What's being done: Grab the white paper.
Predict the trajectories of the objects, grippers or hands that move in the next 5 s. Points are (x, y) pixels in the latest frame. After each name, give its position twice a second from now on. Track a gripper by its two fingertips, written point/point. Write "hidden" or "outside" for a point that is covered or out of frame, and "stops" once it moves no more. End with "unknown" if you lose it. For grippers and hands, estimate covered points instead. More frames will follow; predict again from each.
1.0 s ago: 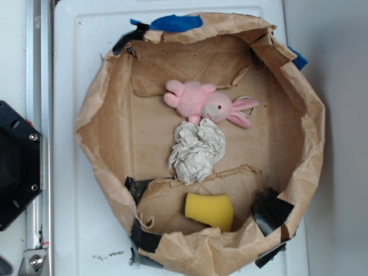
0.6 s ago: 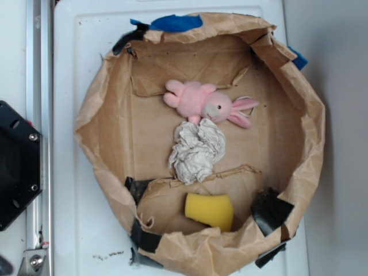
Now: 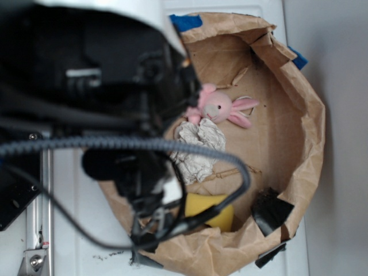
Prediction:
robot's right gripper: (128, 105)/(156, 186) (118, 145)/(176, 202) (117, 145)/(175, 202) (131, 147)/(185, 199) (163, 127)/(210, 168) (168, 125)/(209, 163) (165, 135)/(205, 172) (171, 142)/(214, 177) (176, 140)/(217, 174) (181, 144)/(219, 176) (191, 143)/(221, 168)

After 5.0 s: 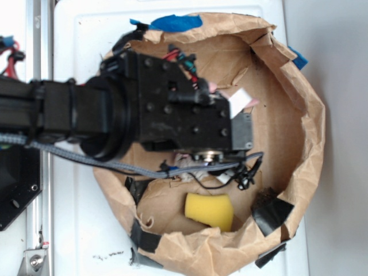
crumpled white paper: (202, 152) (190, 134) (168, 130) (156, 136) (206, 113) (228, 108) (204, 114) (191, 119) (189, 120) stops
robot's right gripper: (191, 143)/(221, 168) (188, 127)/(214, 155) (173, 108)/(201, 144) (149, 120)/(182, 163) (203, 102)/(235, 140) (230, 90)/(262, 127) (207, 97)/(236, 135) (196, 102)/(224, 141) (193, 103)/(222, 141) (188, 104)/(217, 143) (193, 104)/(223, 144)

